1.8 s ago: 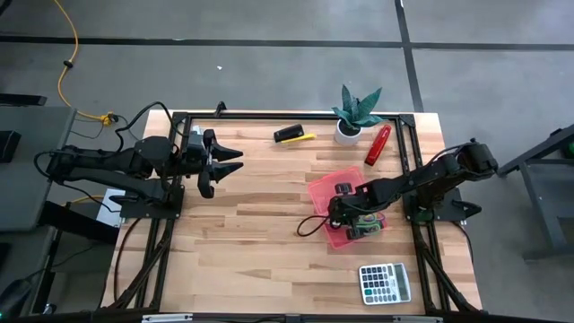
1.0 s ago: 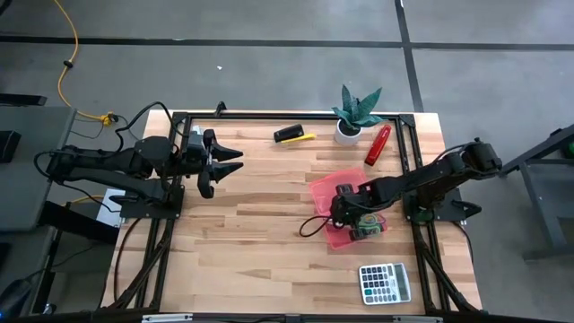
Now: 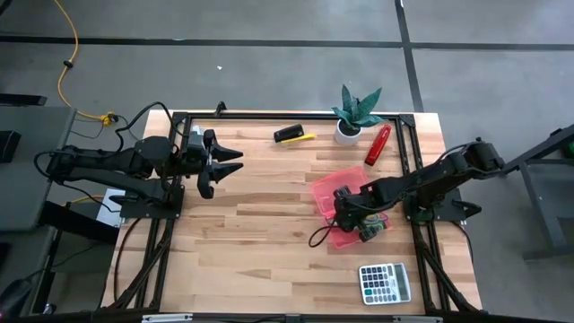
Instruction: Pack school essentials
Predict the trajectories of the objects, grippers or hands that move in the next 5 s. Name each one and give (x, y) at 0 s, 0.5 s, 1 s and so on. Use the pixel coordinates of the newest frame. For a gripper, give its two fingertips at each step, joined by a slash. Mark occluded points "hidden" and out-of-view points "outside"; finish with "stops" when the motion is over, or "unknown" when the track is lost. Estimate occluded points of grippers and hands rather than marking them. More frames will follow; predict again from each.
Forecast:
orange pencil: hidden hidden hidden hidden (355, 214) (355, 214) (355, 214) (355, 214) (355, 214) (353, 216) (339, 223)
robot's right gripper: (343, 222)/(343, 222) (345, 224)/(345, 223) (351, 222)/(349, 219) (352, 217)/(351, 215) (375, 199)/(375, 199) (378, 189)/(378, 189) (387, 187)/(387, 187) (386, 188)/(386, 188) (389, 195)/(389, 195) (385, 195)/(385, 195) (380, 216)/(380, 216)

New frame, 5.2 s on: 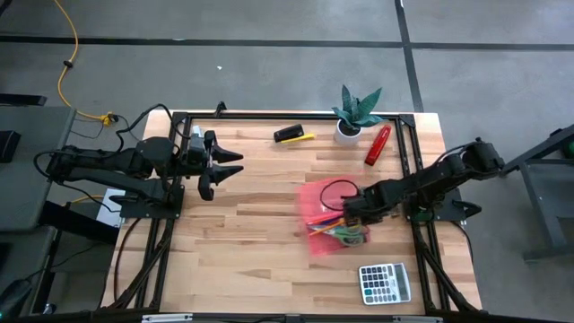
pink plastic pencil case: (331, 215) (317, 219) stops
orange pencil: (331, 226) (318, 229) stops
robot's left gripper: (243, 158)/(243, 167) (236, 154)/(235, 164) (237, 148)/(237, 157) (242, 148)/(242, 158) (247, 138)/(250, 147) (253, 135)/(254, 144) (253, 136)/(254, 145) (252, 132)/(253, 140) (252, 132)/(253, 140) (252, 132)/(253, 140) (242, 132)/(244, 141)
robot's right gripper: (367, 222)/(367, 222) (348, 195)/(348, 195) (330, 158)/(330, 158) (320, 153)/(320, 153) (307, 145)/(308, 141) (301, 137)/(304, 128) (309, 141)/(308, 132) (309, 143)/(308, 134) (310, 141)/(310, 140) stops

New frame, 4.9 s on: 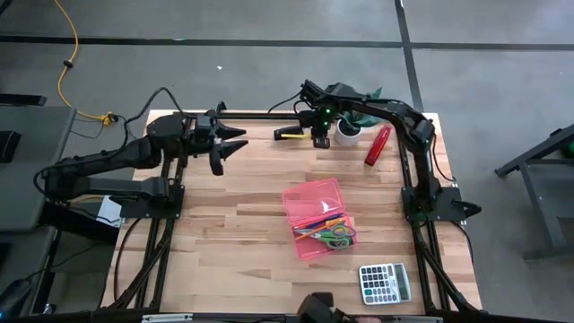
yellow highlighter pen: (299, 135) hidden hidden hidden hidden (310, 166) (313, 161) (318, 164) (317, 164) (317, 164) (320, 179)
robot's left gripper: (247, 133)/(249, 141) (231, 134)/(231, 144) (243, 142)/(243, 150) (243, 139)/(243, 147) (243, 139)/(243, 147) (243, 138)/(243, 147) (243, 135)/(243, 144) (249, 138)/(250, 147) (279, 153)/(278, 161) stops
robot's right gripper: (312, 140)/(312, 139) (305, 166)/(305, 166) (315, 180)/(315, 180) (307, 163)/(307, 157) (308, 170)/(307, 161) (312, 172)/(311, 168) (313, 164)/(313, 164) (317, 166)/(317, 166) (316, 165)/(316, 165) (316, 165)/(316, 165) (315, 177)/(315, 177)

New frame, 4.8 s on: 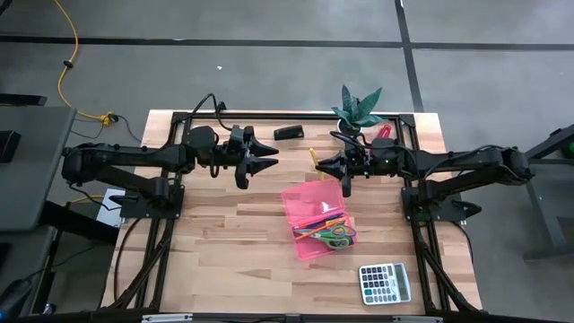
yellow highlighter pen: (317, 164) (326, 201) (326, 221) stops
robot's left gripper: (279, 152)/(278, 161) (278, 148)/(277, 157) (278, 149)/(277, 157) (278, 149)/(277, 157) (269, 144)/(268, 152) (266, 157)/(266, 164) (244, 153)/(244, 153) (237, 157)/(237, 157) (238, 163)/(238, 163) (237, 162)/(237, 162) (223, 174)/(223, 174)
robot's right gripper: (316, 166)/(316, 166) (317, 215)/(317, 215) (325, 225)/(325, 225) (325, 226)/(323, 220) (338, 208)/(337, 196) (330, 171)/(331, 161) stops

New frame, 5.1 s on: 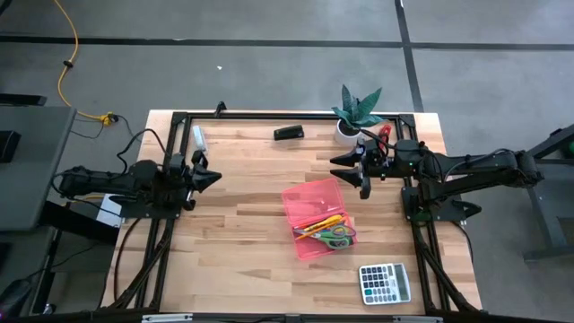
robot's left gripper: (222, 176)/(222, 176) (225, 188)/(225, 188) stops
robot's right gripper: (330, 171)/(330, 161) (330, 169)/(330, 160) (340, 168)/(339, 163) (360, 172)/(360, 171) (370, 176)/(370, 176) (360, 182)/(360, 182) stops

